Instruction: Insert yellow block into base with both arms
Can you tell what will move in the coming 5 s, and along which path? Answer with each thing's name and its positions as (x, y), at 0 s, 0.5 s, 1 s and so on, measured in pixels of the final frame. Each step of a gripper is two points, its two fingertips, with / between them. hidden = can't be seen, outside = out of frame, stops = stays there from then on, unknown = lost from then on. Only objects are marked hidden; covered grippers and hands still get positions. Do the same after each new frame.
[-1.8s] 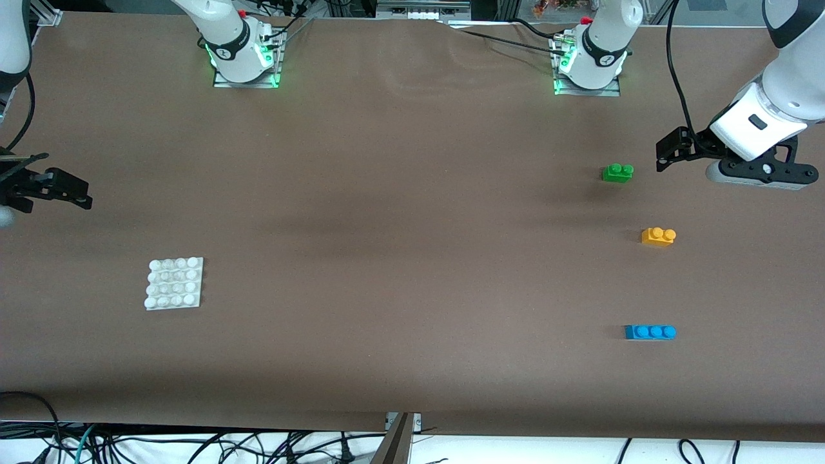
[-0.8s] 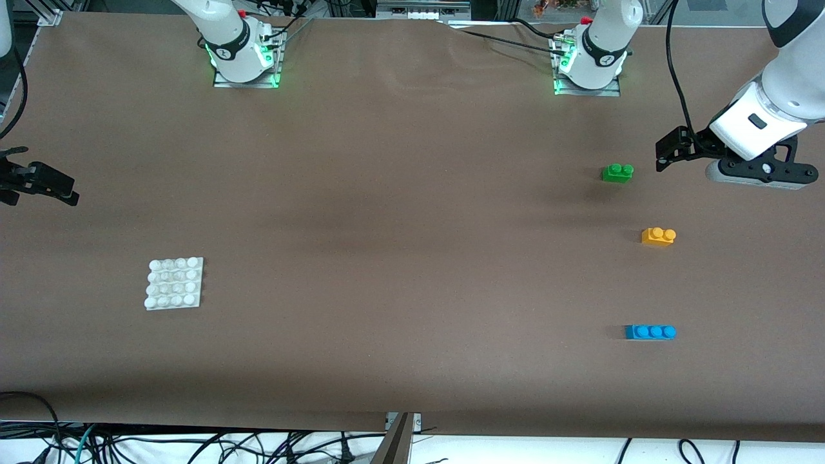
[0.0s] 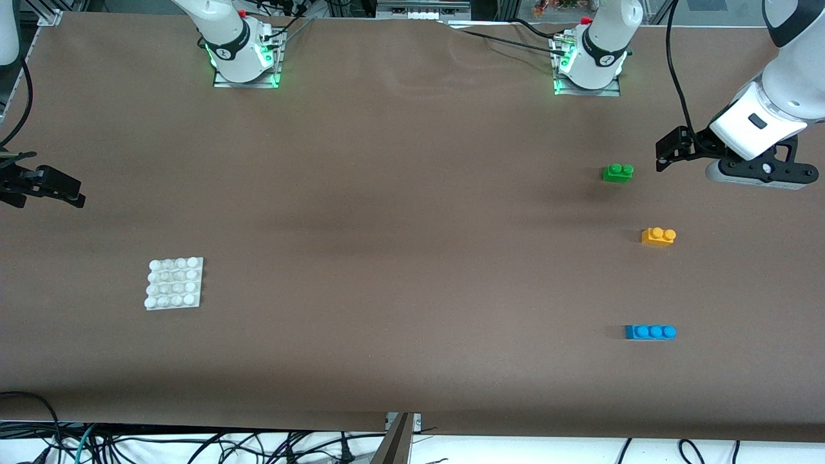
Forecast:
robot's right gripper: (25, 202)/(80, 202) (26, 202)/(80, 203) (26, 203)/(80, 203) (29, 204)/(83, 204) (54, 216)/(103, 216) (93, 253)/(135, 254) (121, 273)/(158, 275) (136, 281)/(171, 282) (139, 285)/(174, 287) (144, 286)/(179, 287) (148, 286)/(183, 286)

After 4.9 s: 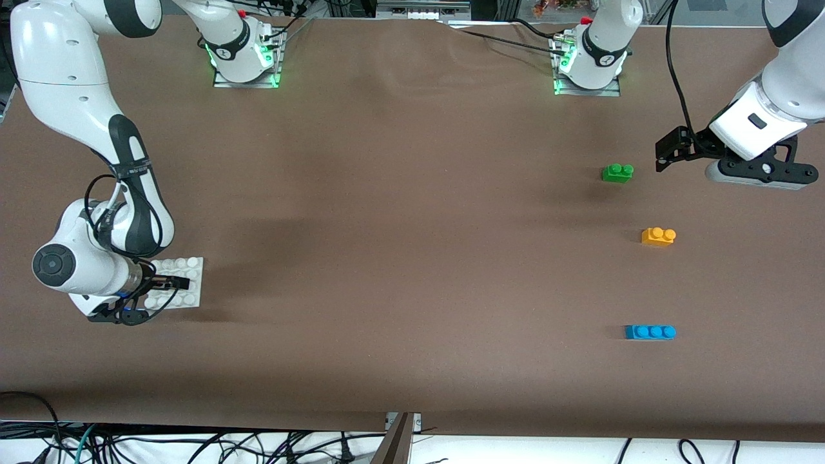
white studded base: (174, 284) (189, 284) (253, 283) (328, 264) (377, 250) (414, 241) (420, 238) stops
robot's left gripper: (659, 167)/(709, 173) (659, 167)/(710, 173) (661, 167)/(712, 173) (663, 167)/(716, 173) (663, 167)/(716, 173) (663, 167)/(716, 173) (664, 167)/(716, 173) (665, 165)/(717, 170) (675, 175)/(725, 178) stops
robot's right gripper: (148, 285)/(183, 286) (161, 287)/(196, 287) (228, 287)/(262, 288) (303, 269)/(337, 268) (356, 250)/(389, 254) (393, 240)/(426, 243) (398, 239)/(431, 241) (366, 253)/(405, 252) (236, 267)/(283, 265) (118, 252)/(169, 250) (17, 211)/(75, 208)

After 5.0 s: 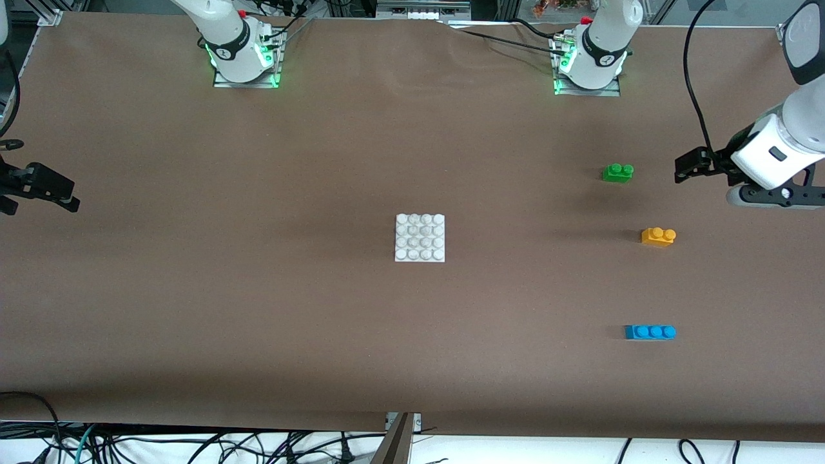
yellow block: (659, 236) (659, 236) (659, 236) (659, 236) (659, 236) (659, 236) (657, 236) (631, 235) (605, 233) (580, 232) hidden
robot's left gripper: (678, 178)/(727, 180) (691, 219)/(735, 223) (662, 234)/(699, 239) (658, 238)/(692, 245) (646, 236)/(679, 243) (645, 232)/(677, 240) (647, 233)/(677, 240) (650, 235)/(674, 240) (643, 235)/(667, 243) (570, 229)/(597, 238) (460, 215)/(487, 219)

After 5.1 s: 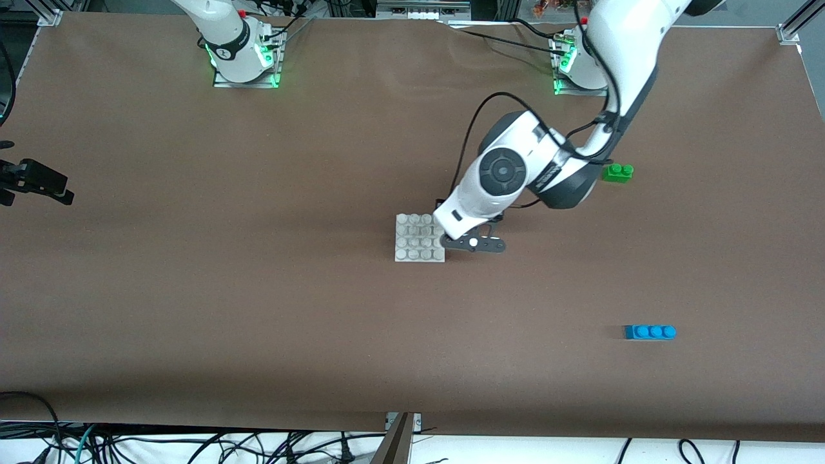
robot's left gripper: (449, 216)/(475, 219) (413, 224)/(437, 224) (408, 227)/(432, 228) (406, 228)/(430, 229) (405, 227)/(429, 228) (406, 227)/(430, 229) (409, 227)/(433, 228) (405, 227)/(438, 229) (437, 232)/(478, 230) (534, 211)/(582, 211) (640, 172)/(693, 176)

